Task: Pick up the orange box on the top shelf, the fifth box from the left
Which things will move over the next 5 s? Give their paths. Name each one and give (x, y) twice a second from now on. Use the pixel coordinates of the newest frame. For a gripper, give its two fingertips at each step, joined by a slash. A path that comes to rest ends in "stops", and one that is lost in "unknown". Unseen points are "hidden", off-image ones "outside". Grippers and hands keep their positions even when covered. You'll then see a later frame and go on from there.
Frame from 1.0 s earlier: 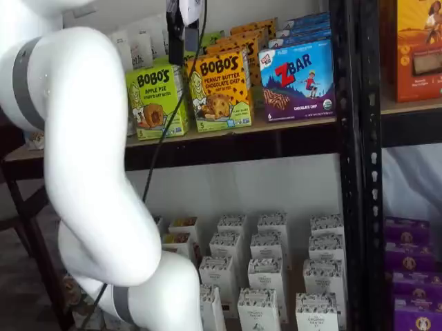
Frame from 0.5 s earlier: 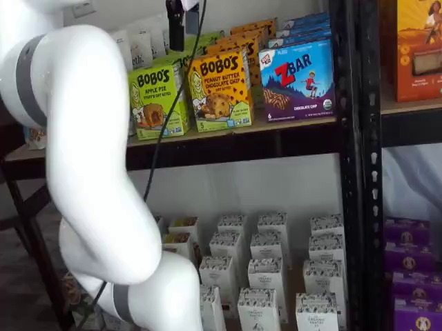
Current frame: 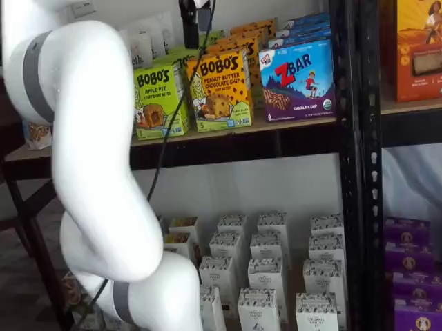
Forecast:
gripper: (193, 45)/(205, 29) (206, 44)/(215, 22) (208, 45)/(217, 25) (210, 48)/(220, 32) (215, 50)/(224, 36) (222, 52)/(230, 39) (229, 55)/(237, 44) (234, 66)/(242, 55) (233, 75)/(241, 63) (233, 78)/(239, 69) (234, 78)/(239, 71)

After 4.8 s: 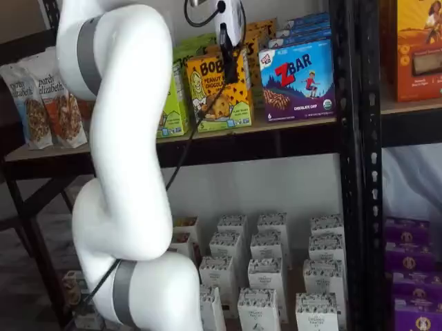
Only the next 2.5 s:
orange Bobo's peanut butter chocolate chip box: (220, 90) (220, 90) (220, 90) (220, 90) (218, 90) (208, 91)
gripper: (234, 78)/(238, 71) (235, 79)/(239, 71) (234, 77)/(239, 70) (235, 77)/(237, 72) (233, 76)/(236, 73) (224, 76)/(227, 72)

